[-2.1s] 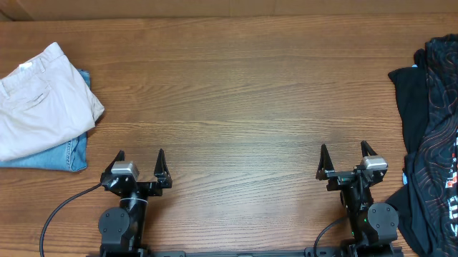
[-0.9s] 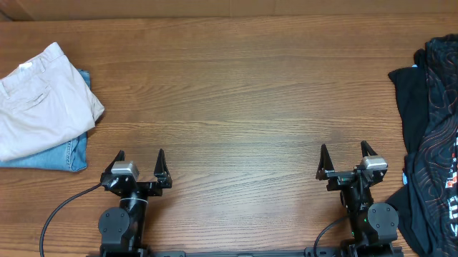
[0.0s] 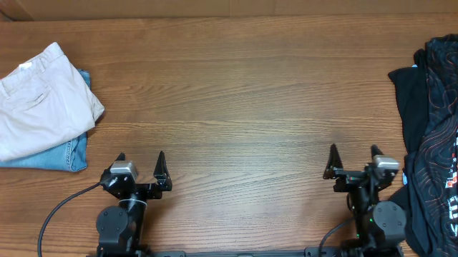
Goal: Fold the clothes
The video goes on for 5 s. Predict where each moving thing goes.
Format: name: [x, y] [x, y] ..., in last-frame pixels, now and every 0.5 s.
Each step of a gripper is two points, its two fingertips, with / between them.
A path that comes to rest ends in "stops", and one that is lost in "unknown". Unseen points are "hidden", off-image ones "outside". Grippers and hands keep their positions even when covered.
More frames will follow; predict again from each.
black printed cycling jersey: [442, 143] [442, 143] [442, 143] [443, 141] [443, 140] [443, 136] [404, 121] [352, 103] [342, 107] stops
robot's left gripper: [125, 155]/[161, 152] [114, 148]/[154, 143] [117, 138]/[157, 134] [117, 138]/[158, 134] [117, 138]/[158, 135] [117, 138]/[158, 134] [117, 137]/[158, 133] [117, 133]/[157, 130] [153, 125]/[189, 127] [217, 137]/[247, 137] [243, 143]/[265, 135]
robot's right gripper: [331, 147]/[370, 147] [344, 135]/[386, 139] [358, 128]/[397, 144] [407, 149]/[430, 178] [419, 169]/[422, 174] [414, 159]/[414, 160] [319, 109]/[319, 109] [249, 69]/[269, 68] [303, 88]/[338, 96] [329, 95]/[367, 106] [329, 100]/[367, 112]

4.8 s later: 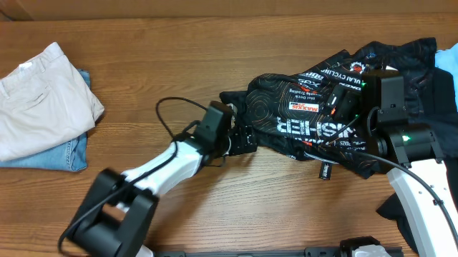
black printed cycling jersey: [342, 107] [342, 107] [341, 107] [278, 106] [259, 106] [258, 106] [258, 106] [258, 106] [255, 106] [242, 111] [234, 115]
robot's left gripper: [233, 145]/[259, 139] [256, 140]/[258, 140] [226, 119]/[226, 119] [135, 87]/[160, 69] [208, 151]/[235, 137] [230, 161]/[248, 149] [249, 155]/[255, 149] [252, 160]/[261, 151] [253, 153]/[253, 153] [183, 150]/[184, 150] [147, 152]/[148, 152]
robot's right gripper: [329, 99]/[367, 110] [329, 101]/[367, 112] [329, 102]/[368, 114] [329, 105]/[368, 116] [329, 106]/[368, 117] [329, 106]/[368, 118] [329, 107]/[368, 119] [329, 108]/[368, 119] [329, 108]/[368, 119] [331, 110]/[371, 122] [337, 119]/[373, 133]

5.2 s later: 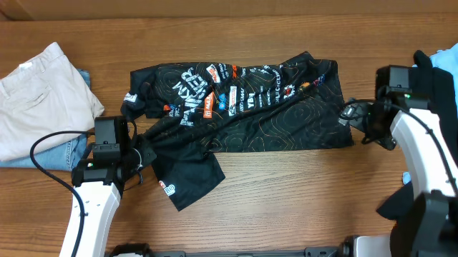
robot's left gripper: [145, 153]/[146, 152] [144, 153]/[146, 152] [144, 153]/[146, 152] [143, 154]/[147, 151] [137, 169]/[154, 156] [131, 171]/[151, 156] [133, 174]/[153, 159] [135, 163]/[154, 151] [139, 158]/[156, 148] [149, 148]/[151, 147] [147, 133]/[147, 133]
robot's right gripper: [344, 123]/[377, 139] [338, 138]/[362, 152] [340, 139]/[357, 149] [343, 139]/[352, 145] [346, 142]/[347, 142] [347, 142]/[347, 142] [346, 142]/[347, 142] [346, 142]/[347, 142] [346, 142]/[347, 142] [346, 142]/[347, 142] [351, 139]/[351, 140]

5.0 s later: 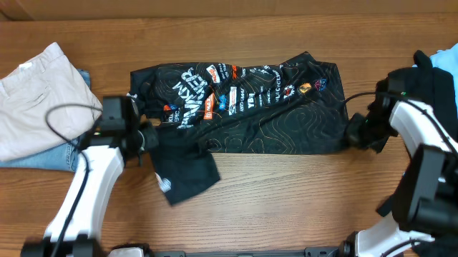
black printed cycling jersey: [235, 114] [228, 103] [234, 127] [234, 105] [233, 34] [239, 58] [246, 89] [248, 106] [244, 104] [240, 96] [239, 93]
robot's left gripper: [149, 140]/[149, 140] [102, 112]/[103, 112] [42, 104]/[43, 103] [100, 7]/[100, 7] outside [140, 79]/[140, 79] [153, 139]/[153, 139] [146, 174]/[146, 174] [138, 151]/[138, 151] [137, 121]/[137, 121] [139, 114]/[140, 114]
robot's right gripper: [349, 143]/[349, 143] [395, 102]/[395, 102] [456, 84]/[456, 85] [395, 31]/[395, 31] outside [400, 82]/[401, 82] [380, 139]/[380, 140] [382, 169]/[382, 169] [381, 148]/[381, 148] [363, 120]/[363, 120] [360, 109]/[360, 109]

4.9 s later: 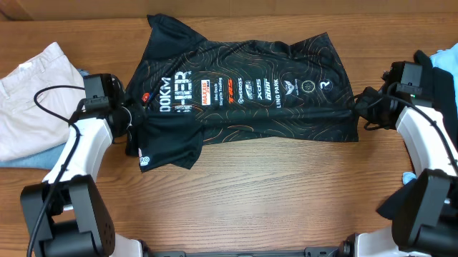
robot's left gripper: [139, 116]/[139, 116] [142, 104]/[142, 104] [137, 105]/[148, 99] [144, 137]/[159, 128] [172, 134]/[187, 134] [188, 127]/[206, 137] [188, 132]/[202, 141] [193, 139]/[193, 139] [193, 110]/[195, 110] [192, 98]/[196, 100] [181, 117]/[200, 125]
robot's right gripper: [361, 109]/[361, 109] [357, 107]/[357, 108] [350, 101]/[357, 105] [338, 120]/[358, 130] stops

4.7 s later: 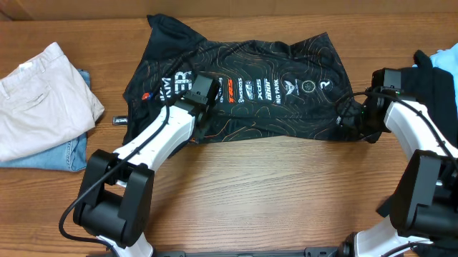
robot's left gripper: [180, 121]/[190, 126] [187, 113]/[206, 120] [196, 118]/[205, 121] [198, 119]/[198, 119] [195, 85]/[202, 87] [178, 107]/[190, 112] [136, 134]/[152, 131] [140, 144]/[155, 140] stops
robot's right gripper: [338, 123]/[357, 134] [338, 124]/[357, 134] [338, 124]/[357, 134] [338, 124]/[357, 134] [338, 124]/[357, 134] [338, 124]/[357, 134] [349, 125]/[369, 138] [344, 111]/[360, 119] [344, 113]/[353, 117] [350, 104]/[350, 104] [348, 87]/[351, 88]

